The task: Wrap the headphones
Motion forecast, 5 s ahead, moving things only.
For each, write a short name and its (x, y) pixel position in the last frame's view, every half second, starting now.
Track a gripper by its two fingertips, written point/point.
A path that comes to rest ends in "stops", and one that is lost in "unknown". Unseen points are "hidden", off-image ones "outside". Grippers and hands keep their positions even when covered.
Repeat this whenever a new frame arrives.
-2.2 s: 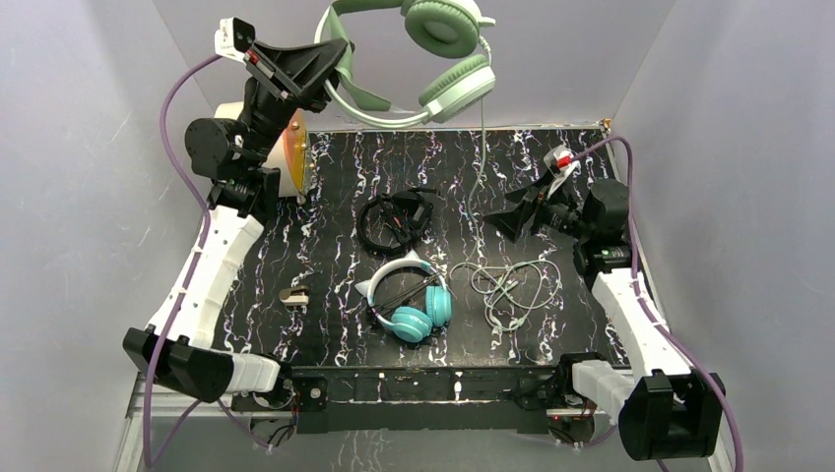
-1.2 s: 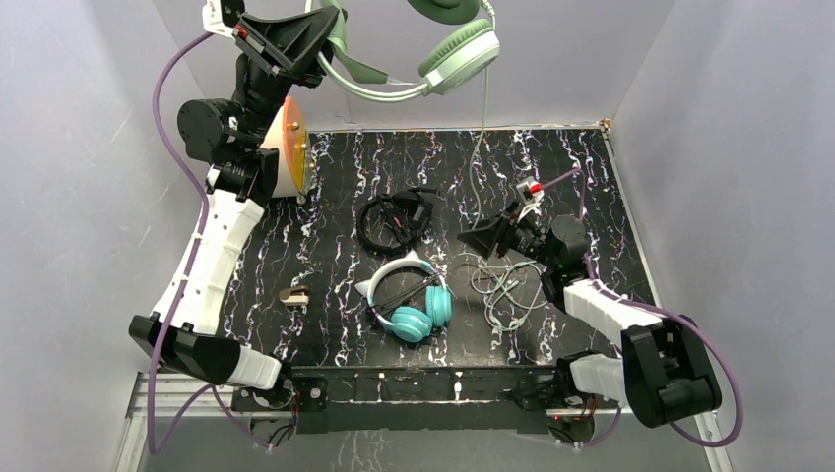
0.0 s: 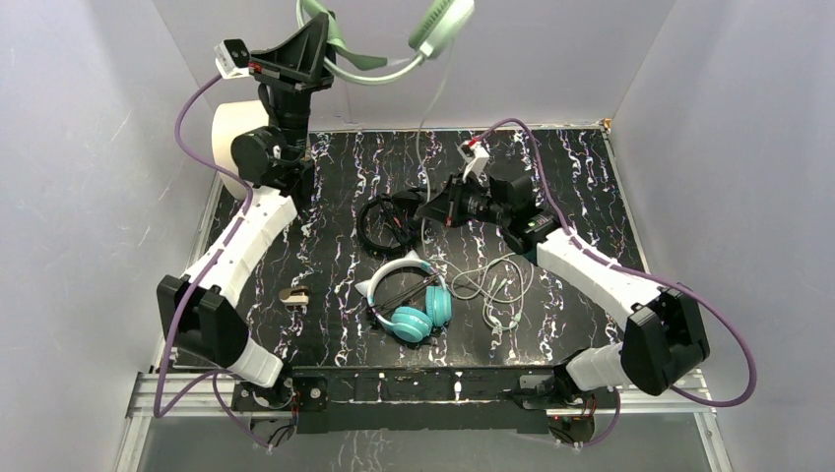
green headphones with cable: (389, 26) (397, 32) (405, 38) (444, 101) (433, 185) (439, 232) (449, 230) (459, 221) (468, 157) (477, 92) (471, 50)
robot's left gripper: (328, 11)/(326, 11) (363, 23)/(361, 23) (373, 32)/(373, 32) (437, 99)/(439, 99) (423, 186)/(424, 186) (425, 227)/(425, 227) (421, 224)/(421, 224) (429, 196)/(427, 195) (439, 127)/(437, 126) (417, 71)/(415, 72) (411, 32)/(408, 33)
robot's right gripper: (419, 211)/(419, 211) (408, 222)/(408, 222) (395, 255)/(395, 255) (461, 227)/(461, 227) (493, 196)/(493, 196) (484, 150)/(484, 150) (479, 157)/(479, 157) (461, 170)/(462, 169) (458, 178)/(460, 175) (458, 187)/(463, 183) (447, 193)/(452, 188)

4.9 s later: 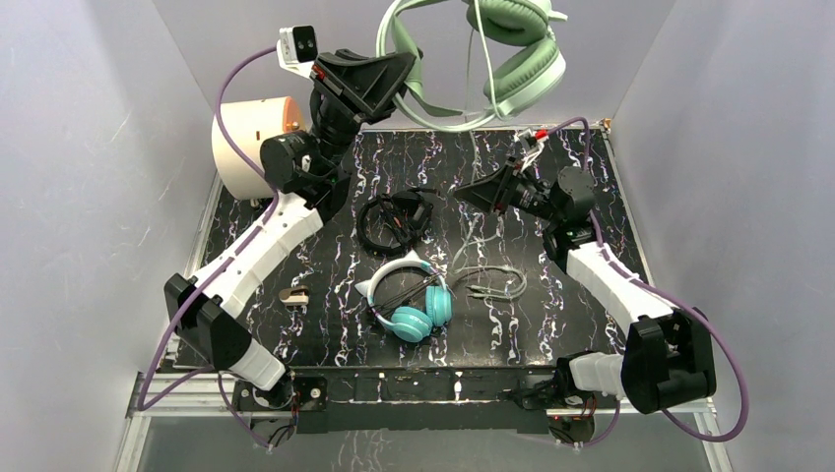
green headphones with cable: (475, 57) (470, 43) (463, 50) (447, 75) (431, 101) (432, 157) (439, 199) (448, 217) (457, 223) (464, 206) (488, 150)
robot's left gripper: (417, 50)/(414, 51) (409, 29)/(406, 29) (407, 12)/(404, 14) (436, 16)/(438, 17) (414, 91)/(417, 91) (406, 152)/(408, 152) (416, 194)/(417, 194) (435, 205)/(435, 205) (432, 206)/(431, 206) (426, 180)/(423, 181) (450, 108)/(448, 108)
robot's right gripper: (455, 190)/(459, 186) (442, 194)/(449, 187) (434, 185)/(436, 183) (460, 212)/(460, 212) (538, 180)/(538, 180) (551, 167)/(551, 167) (505, 155)/(505, 155) (481, 155)/(481, 155) (475, 154)/(480, 148) (460, 155)/(468, 148) (448, 160)/(455, 156)

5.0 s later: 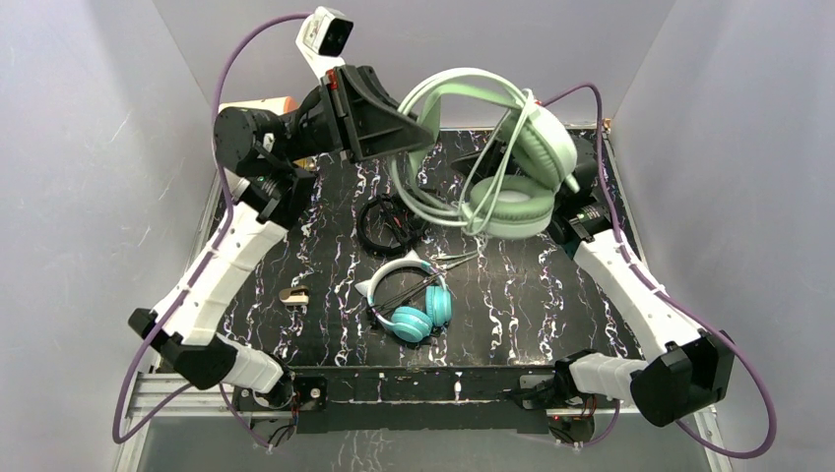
green headphones with cable: (487, 154) (504, 101) (484, 54) (451, 58) (470, 142) (470, 197) (472, 219) (475, 221) (480, 191) (475, 146) (474, 119)
robot's left gripper: (438, 132)/(436, 133) (454, 78)/(452, 78) (442, 32)/(442, 33) (422, 50)/(423, 51) (450, 135)/(452, 136) (446, 189)/(448, 189) (450, 208)/(450, 208) (447, 200)/(446, 199) (442, 157)/(441, 155) (427, 109)/(425, 107) (424, 89)/(422, 87)
robot's right gripper: (452, 161)/(459, 157) (444, 193)/(447, 191) (450, 208)/(451, 207) (485, 230)/(485, 230) (531, 203)/(531, 203) (543, 171)/(546, 169) (510, 147)/(523, 139) (508, 158)/(535, 151) (560, 183)/(599, 188) (530, 184)/(560, 175) (506, 192)/(521, 178)

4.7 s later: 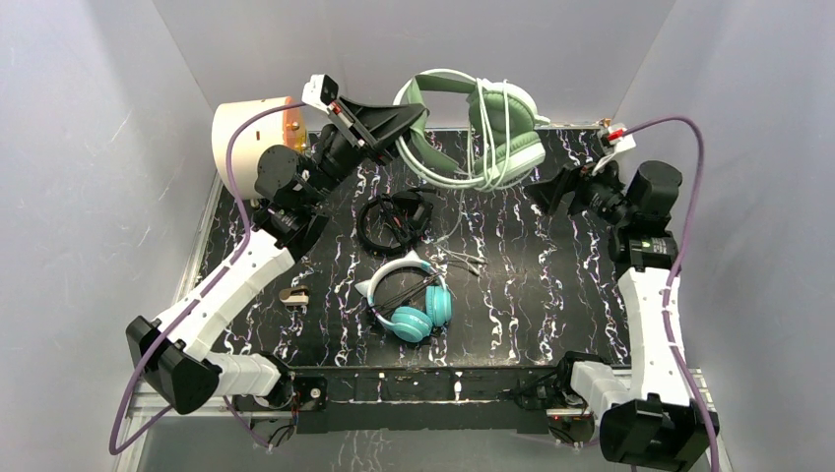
green headphones with cable: (472, 130) (474, 114) (476, 98) (515, 100) (554, 106) (490, 75) (465, 111) (458, 141) (446, 155) (435, 153) (428, 153)
robot's left gripper: (426, 108)/(425, 105) (423, 88)/(421, 86) (419, 74)/(416, 72) (421, 74)/(419, 72) (490, 66)/(487, 64) (527, 69)/(526, 68) (461, 58)/(462, 59) (454, 132)/(457, 133) (418, 166)/(421, 166) (406, 167)/(409, 167) (398, 166)/(401, 165)
robot's right gripper: (527, 185)/(556, 176) (505, 192)/(520, 178) (464, 185)/(474, 170) (463, 130)/(463, 130) (442, 128)/(442, 128) (444, 184)/(444, 184) (459, 197)/(459, 197) (481, 232)/(481, 232) (508, 204)/(508, 204) (513, 189)/(514, 188) (521, 167)/(523, 167)

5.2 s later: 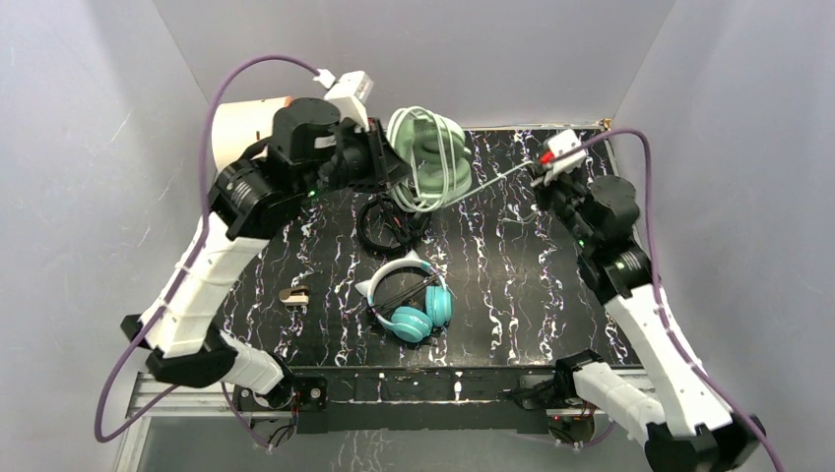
green headphones with cable: (431, 159) (455, 217) (463, 242) (460, 255) (462, 266) (482, 232) (487, 201) (483, 183) (479, 165) (476, 117) (467, 97)
robot's left gripper: (407, 168)/(411, 169) (451, 237)/(453, 237) (445, 252)/(446, 254) (446, 265)/(446, 266) (449, 262)/(448, 263) (453, 223)/(450, 225) (439, 192)/(438, 194) (421, 182)/(419, 184) (432, 146)/(429, 147) (430, 95)/(426, 97) (414, 100)/(410, 103)
robot's right gripper: (531, 161)/(531, 161) (506, 199)/(506, 199) (485, 194)/(485, 193) (482, 190)/(486, 179) (465, 213)/(465, 203) (465, 199)/(463, 184) (493, 130)/(527, 123) (499, 136)/(536, 128) (431, 163)/(440, 153) (427, 167)/(434, 167) (462, 175)/(473, 170)

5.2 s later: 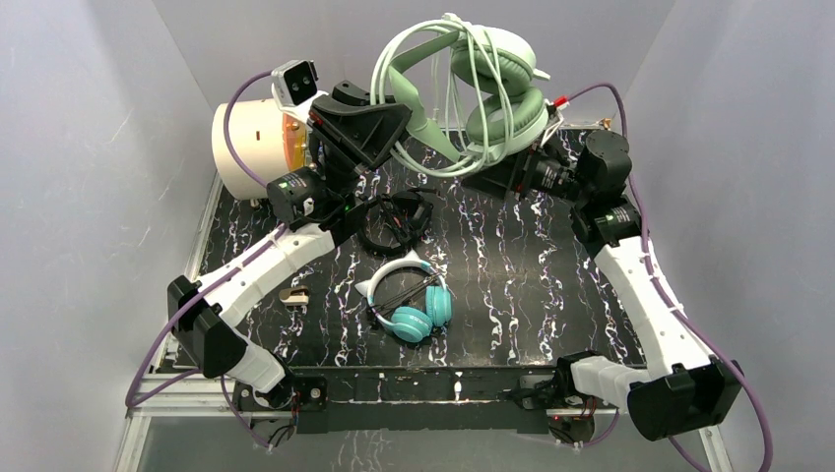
green headphones with cable: (463, 96) (455, 125) (447, 154) (436, 168) (415, 135) (411, 121) (443, 157) (446, 169) (456, 178) (467, 190) (470, 186)
robot's left gripper: (414, 100)/(410, 103) (421, 125)/(417, 128) (422, 181)/(419, 186) (416, 234)/(413, 239) (412, 213)/(412, 219) (426, 170)/(428, 174) (435, 158)/(437, 162) (440, 164)/(442, 168) (441, 169)/(443, 172) (460, 185)/(461, 188) (475, 199)/(476, 202)
robot's right gripper: (462, 178)/(474, 173) (502, 193)/(535, 190) (529, 126)/(569, 117) (525, 127)/(565, 119) (526, 141)/(568, 137) (506, 131)/(540, 133) (479, 92)/(499, 99) (472, 133)/(499, 149) (480, 141)/(496, 172) (473, 148)/(481, 186) (483, 175)/(486, 194)

